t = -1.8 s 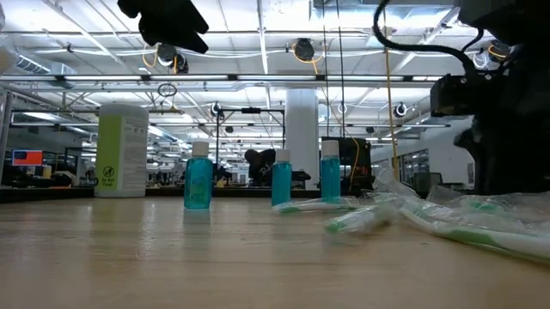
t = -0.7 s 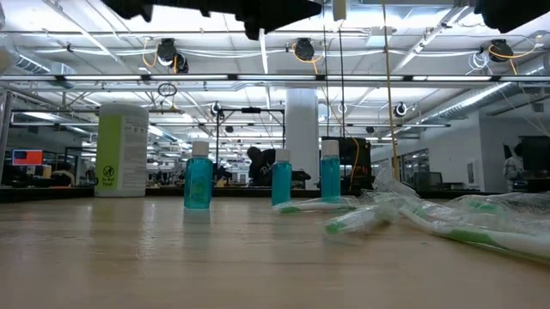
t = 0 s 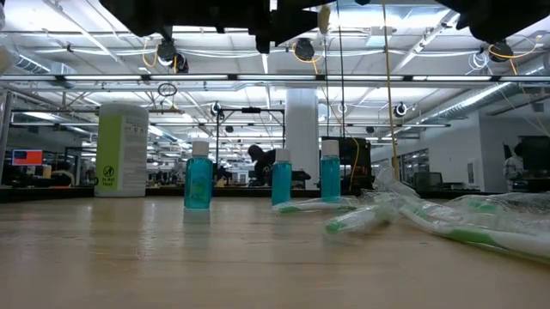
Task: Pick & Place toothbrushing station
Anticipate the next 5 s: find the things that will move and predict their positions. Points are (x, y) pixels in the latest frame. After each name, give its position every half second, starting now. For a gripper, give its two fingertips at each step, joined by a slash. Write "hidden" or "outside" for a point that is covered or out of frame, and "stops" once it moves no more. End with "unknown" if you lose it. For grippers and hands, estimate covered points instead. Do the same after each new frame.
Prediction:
wrapped orange toothbrush: (324, 9) (320, 7) (316, 3) (253, 4) (202, 87) (227, 51) (239, 49) (241, 50) (244, 52) (248, 47) (262, 29)
robot's left gripper: (328, 18)/outside (330, 20)/outside (330, 25)/(331, 24) (232, 44)/(232, 42) (134, 106)/(134, 106) (150, 76)/(150, 75) (162, 75)/(162, 74) (163, 76)/(163, 75) (165, 76)/(165, 75) (181, 47)/(181, 45) outside
robot's right gripper: outside outside outside outside (306, 7)/(306, 19) (275, 27)/(274, 46) (282, 48)/(277, 63) (271, 40)/(269, 51) (267, 43)/(267, 44) (275, 59)/(274, 59) (270, 46)/(270, 47)

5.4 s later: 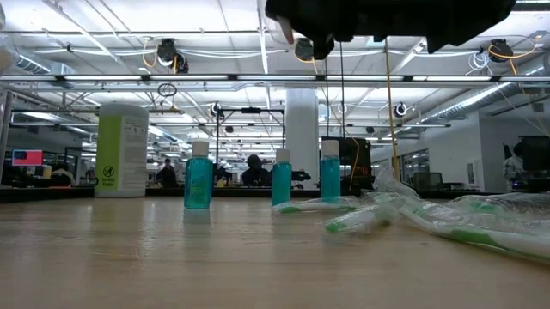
wrapped orange toothbrush: (282, 13) (281, 10) (281, 3) (284, 3) (285, 3) (283, 3) (198, 7) (63, 13) hidden hidden hidden
robot's right gripper: (268, 6)/(268, 7) outside outside outside outside outside outside/(293, 14) outside/(343, 12) outside/(358, 4) stops

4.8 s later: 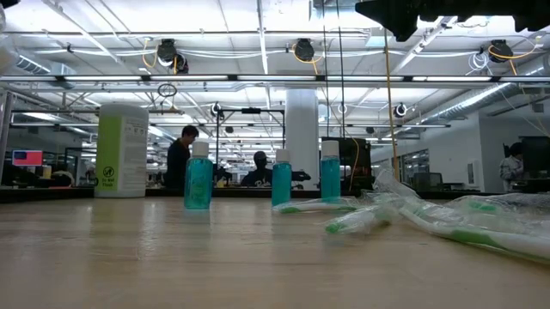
wrapped orange toothbrush: hidden hidden (3, 64) (3, 70) (4, 77) stops
clear plastic holder: (3, 150) (3, 150) (6, 159) (8, 161) (9, 161) (3, 154) stops
robot's left gripper: outside outside outside outside (9, 42)/(6, 38) (18, 29)/(6, 11) outside outside outside (222, 51)/(232, 29) (209, 128)/(222, 119)
robot's right gripper: outside/(358, 5) outside/(358, 5) outside/(357, 8) outside/(357, 8) outside/(357, 8) outside/(357, 8) outside/(357, 8) outside/(357, 8) outside/(357, 12) outside/(357, 15) outside/(358, 19)

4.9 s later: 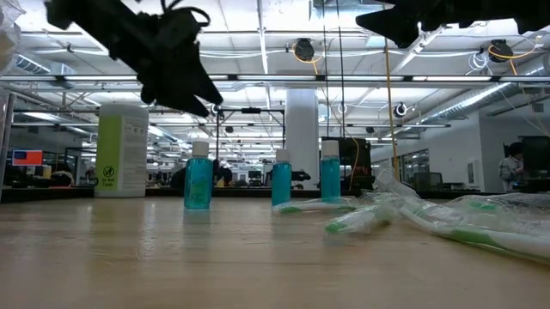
blue mouthwash bottle: (198, 176) (198, 176) (197, 176) (141, 122) (85, 68) (28, 14) hidden hidden hidden hidden hidden
robot's left gripper: (210, 115)/(224, 104) (210, 152)/(218, 150) (210, 152)/(212, 151) (211, 140)/(213, 138) (183, 24)/(180, 11) outside outside outside outside outside outside
robot's right gripper: outside/(357, 16) outside/(358, 20) outside/(358, 22) outside/(358, 22) outside/(358, 24) outside/(358, 24) outside/(358, 11) outside/(358, 3) outside outside outside

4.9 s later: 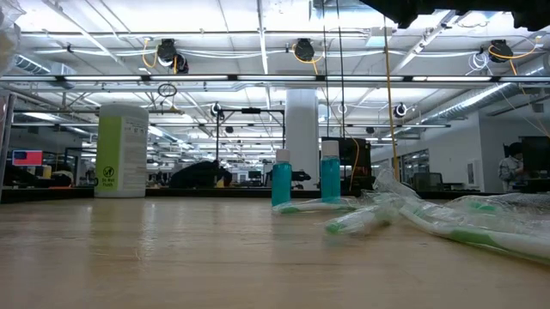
blue mouthwash bottle: (330, 173) (330, 173) (330, 173) (330, 173) (330, 173) (330, 173) (329, 172) (329, 172) (326, 159) (275, 96) (127, 22)
robot's left gripper: outside outside outside (230, 46)/(248, 31) (309, 108)/(325, 95) (324, 140)/(341, 133) (323, 150)/(341, 143) (326, 148)/(338, 145) (329, 147)/(335, 146) (292, 67)/(294, 62) outside

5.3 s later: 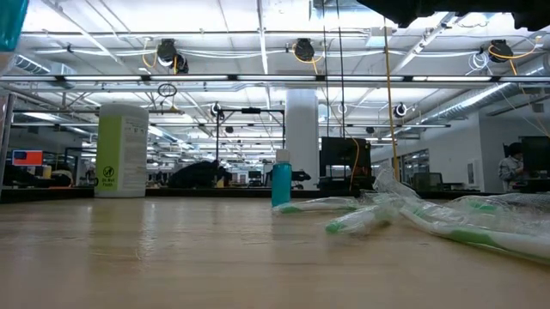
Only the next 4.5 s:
robot's left gripper: outside outside outside outside outside outside (257, 44)/(268, 28) (278, 138)/(295, 136) (279, 150)/(296, 150) (284, 149)/(291, 149)

